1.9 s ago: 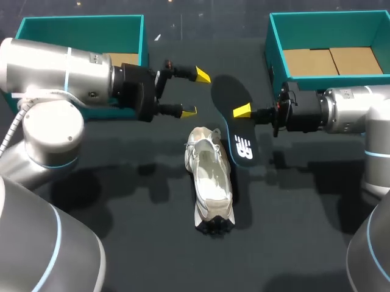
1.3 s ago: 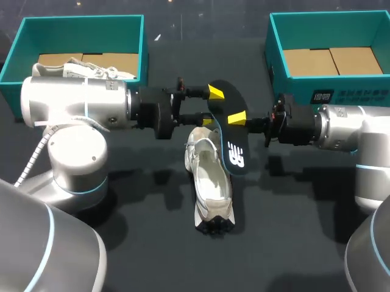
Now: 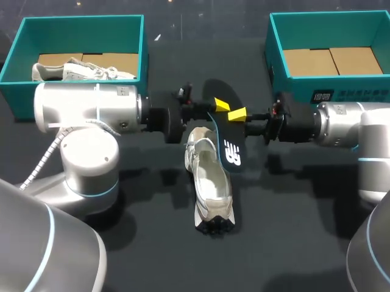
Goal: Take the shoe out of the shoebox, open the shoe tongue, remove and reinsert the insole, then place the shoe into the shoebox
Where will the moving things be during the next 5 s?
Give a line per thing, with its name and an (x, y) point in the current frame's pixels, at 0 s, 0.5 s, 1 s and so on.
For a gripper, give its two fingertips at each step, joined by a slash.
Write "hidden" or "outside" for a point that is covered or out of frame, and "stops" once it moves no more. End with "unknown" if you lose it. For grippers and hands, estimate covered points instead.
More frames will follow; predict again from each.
black and blue insole: (225, 125) (211, 129) (200, 130) (222, 149) (219, 158) (221, 168) (222, 174) (223, 179) (223, 182) stops
robot's left gripper: (229, 110)/(228, 112) (215, 112)/(214, 113) (205, 115)/(204, 117) (227, 134)/(226, 135) (222, 143)/(221, 145) (227, 161)/(226, 164) (225, 166)/(224, 168) (225, 177)/(225, 179) (226, 183)/(226, 185) (225, 184)/(225, 186) (225, 186)/(225, 188)
robot's right gripper: (227, 118)/(225, 125) (248, 111)/(244, 130) (260, 123)/(262, 130) (267, 142)/(273, 140) (277, 152)/(283, 141) (271, 192)/(274, 166) (265, 194)/(267, 167) (254, 203)/(254, 173) (249, 207)/(247, 176) (243, 206)/(241, 176) (241, 207)/(237, 177)

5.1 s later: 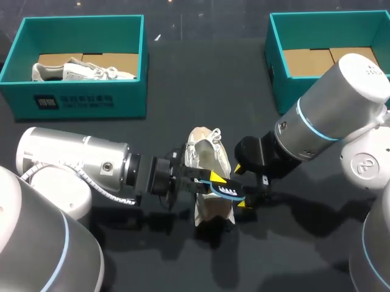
black and blue insole: (221, 184) (212, 182) (213, 177) (216, 179) (216, 178) (216, 176) (215, 176) (214, 176) (213, 178) stops
robot's left gripper: (225, 186)/(225, 188) (218, 183)/(217, 186) (218, 182)/(218, 184) (223, 182)/(224, 184) (224, 183)/(225, 185) (224, 179)/(224, 182) (221, 180)/(221, 182) (221, 179)/(221, 181) (218, 181)/(219, 183) (217, 180)/(217, 182) (220, 175)/(221, 184)

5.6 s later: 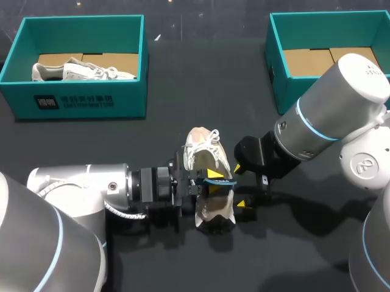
black and blue insole: (214, 182) (213, 179) (213, 179) (213, 178) (212, 177) (211, 174) stops

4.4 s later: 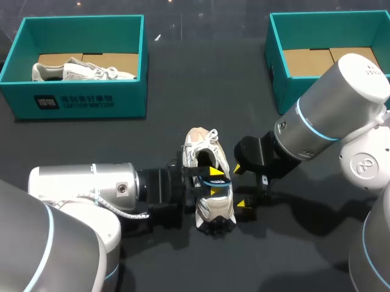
robot's left gripper: (222, 176)/(222, 185) (220, 182)/(220, 190) (220, 182)/(220, 184) (224, 177)/(224, 188) (219, 186)/(219, 187) (226, 178)/(225, 190) (219, 180)/(216, 192) (206, 179)/(202, 192) (187, 169)/(181, 180) (164, 160)/(164, 161) (161, 160)/(161, 160)
robot's right gripper: (240, 207)/(237, 177) (240, 207)/(237, 177) (240, 207)/(237, 177) (240, 207)/(237, 177) (240, 207)/(237, 177) (240, 207)/(237, 177) (247, 205)/(243, 175) (274, 197)/(272, 168) (295, 191)/(292, 161) (304, 186)/(300, 157) (305, 186)/(302, 157)

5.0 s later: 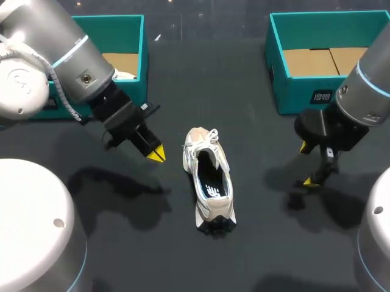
robot's left gripper: (161, 160)/(161, 160) (180, 163)/(180, 163) (203, 170)/(203, 170) (213, 184)/(213, 184) (204, 194)/(204, 194) (207, 201)/(207, 201) (213, 204)/(213, 204) (213, 204)/(213, 204) (216, 190)/(216, 190) (216, 184)/(207, 186) (220, 182)/(203, 185)
robot's right gripper: (305, 186)/(302, 157) (330, 184)/(329, 155) (335, 187)/(334, 158) stops

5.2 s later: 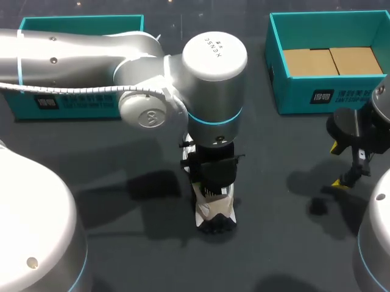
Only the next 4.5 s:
robot's left gripper: (223, 180)/(201, 184) (228, 173)/(197, 181) (227, 170)/(199, 177) (225, 165)/(198, 171) (219, 151)/(192, 158) (210, 136)/(199, 139) (213, 153)/(202, 156) (219, 166)/(209, 169) (216, 180)/(206, 183) (221, 178)/(207, 182)

